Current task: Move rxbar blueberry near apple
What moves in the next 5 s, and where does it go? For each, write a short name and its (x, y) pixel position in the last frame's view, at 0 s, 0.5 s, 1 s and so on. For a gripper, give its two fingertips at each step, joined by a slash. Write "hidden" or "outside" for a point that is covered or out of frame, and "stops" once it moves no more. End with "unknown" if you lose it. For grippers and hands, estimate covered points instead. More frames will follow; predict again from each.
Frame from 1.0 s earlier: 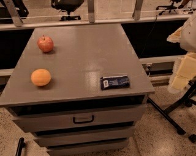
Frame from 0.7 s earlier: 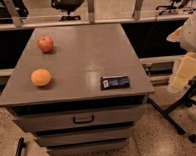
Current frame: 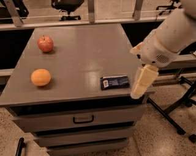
dark blue rxbar blueberry bar: (115, 83) (115, 83) (115, 83) (115, 83) (115, 83) (115, 80) (114, 77) (109, 68) (96, 50) (78, 42) (63, 41)
robot gripper with yellow fingers: (134, 96)/(131, 51) (114, 102)/(110, 61) (109, 100)/(108, 65) (111, 96)/(111, 69) (117, 90)/(116, 74) (117, 85)/(117, 73) (117, 81)/(116, 70) (112, 72)/(111, 62) (98, 53)/(99, 45) (79, 44)/(80, 37) (63, 43)/(65, 36)

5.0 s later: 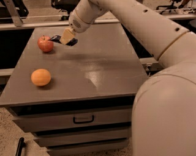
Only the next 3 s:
dark blue rxbar blueberry bar: (63, 41) (63, 45) (64, 46) (64, 48) (64, 49) (64, 51) (65, 55)
robot gripper with yellow fingers: (63, 43)/(65, 36) (62, 47)/(64, 41) (62, 49)/(65, 42) (62, 51)/(64, 44) (62, 52)/(64, 45) (61, 54)/(65, 44) (57, 58)/(66, 42)

